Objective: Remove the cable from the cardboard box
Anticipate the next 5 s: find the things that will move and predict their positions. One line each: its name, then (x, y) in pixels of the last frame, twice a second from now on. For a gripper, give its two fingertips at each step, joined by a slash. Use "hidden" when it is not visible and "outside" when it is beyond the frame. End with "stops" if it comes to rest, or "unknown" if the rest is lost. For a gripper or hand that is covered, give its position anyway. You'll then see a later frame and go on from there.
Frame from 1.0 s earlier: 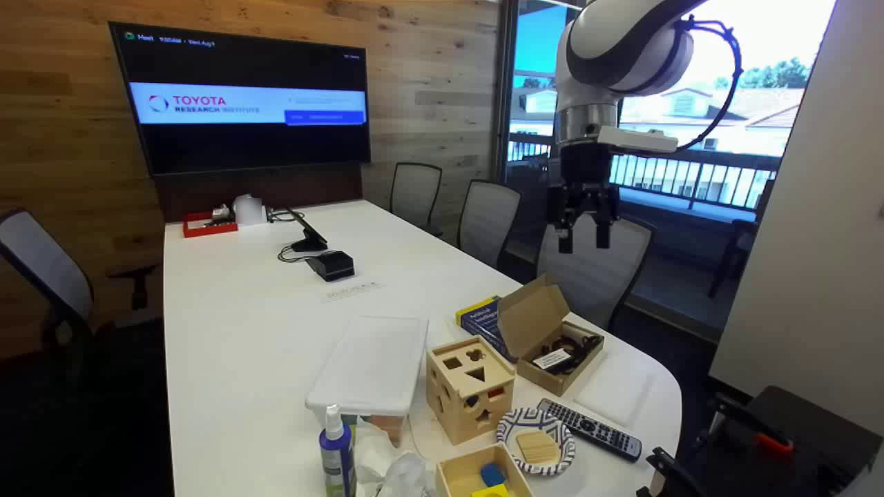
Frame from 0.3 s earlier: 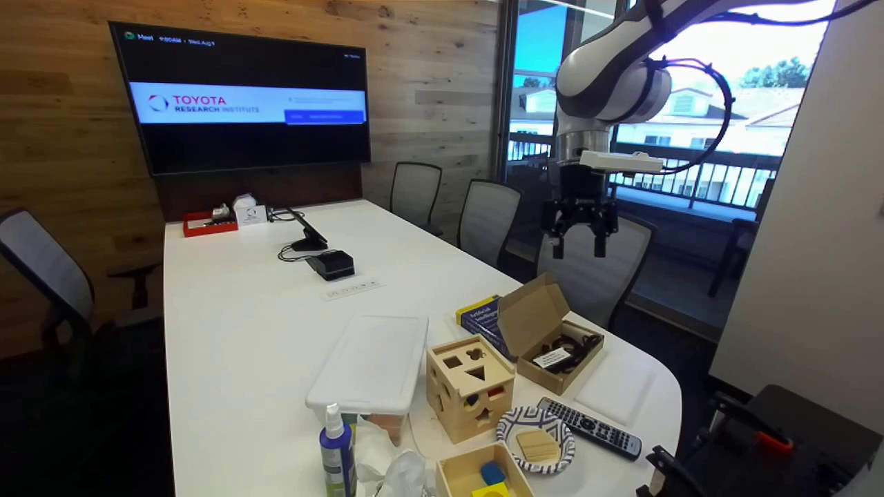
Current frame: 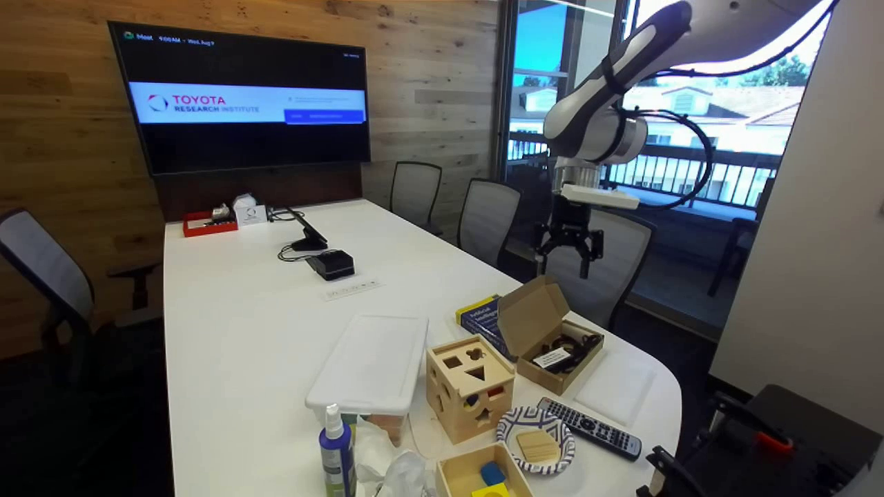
black power adapter with cable: (568, 355) (568, 355) (568, 355) (568, 355) (568, 355) (568, 355) (567, 355) (565, 355) (564, 355) (559, 345) (561, 323)
gripper: (582, 279)/(544, 275) (573, 319)/(534, 312) (581, 341)/(543, 330) (582, 357)/(548, 343) (579, 357)/(547, 343) (576, 359)/(546, 345) (574, 362)/(545, 349) (569, 367)/(545, 356) (566, 367)/(547, 358) (564, 356)/(545, 347) (565, 331)/(546, 321)

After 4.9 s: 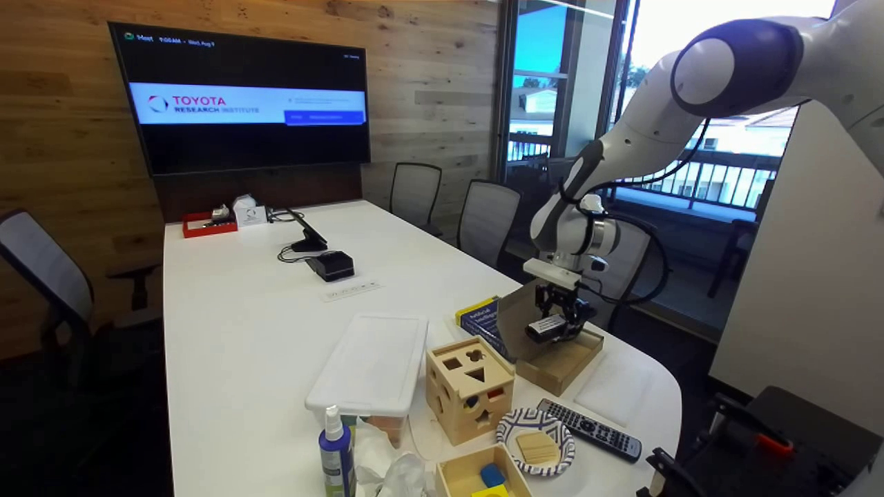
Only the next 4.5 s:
black power adapter with cable: (559, 324) (575, 317) (609, 335) (629, 345) (609, 369) stops
gripper: (564, 334)/(546, 325) (580, 325)/(561, 314) (620, 345)/(598, 335) (640, 355)/(617, 345) (622, 374)/(600, 365) (612, 387)/(592, 378) (618, 380)/(586, 365) (622, 349)/(588, 334) (613, 308)/(577, 293) (610, 286)/(573, 272)

